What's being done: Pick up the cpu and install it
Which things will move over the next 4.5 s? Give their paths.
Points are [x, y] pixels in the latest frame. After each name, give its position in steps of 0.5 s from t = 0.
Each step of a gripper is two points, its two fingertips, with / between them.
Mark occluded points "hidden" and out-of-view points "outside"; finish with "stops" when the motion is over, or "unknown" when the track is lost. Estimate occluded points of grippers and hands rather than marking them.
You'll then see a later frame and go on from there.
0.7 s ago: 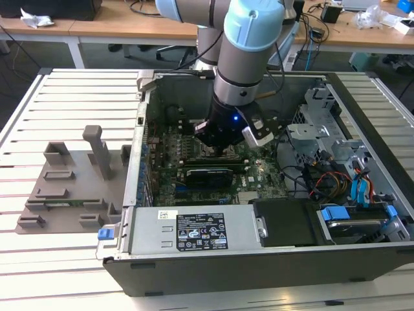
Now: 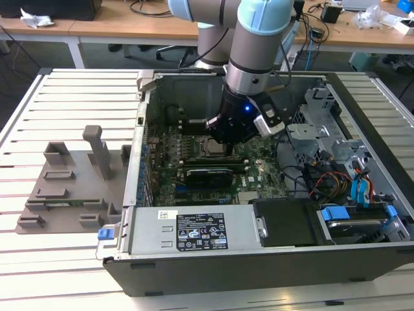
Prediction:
gripper: [228, 157]/[227, 157] [232, 155]/[232, 155] [234, 152]/[233, 152] [235, 146]/[234, 146] [234, 141]/[234, 141] [234, 136]/[234, 136] [232, 132]/[232, 132] [232, 129]/[232, 129] [233, 126]/[233, 126] [233, 126]/[233, 126]

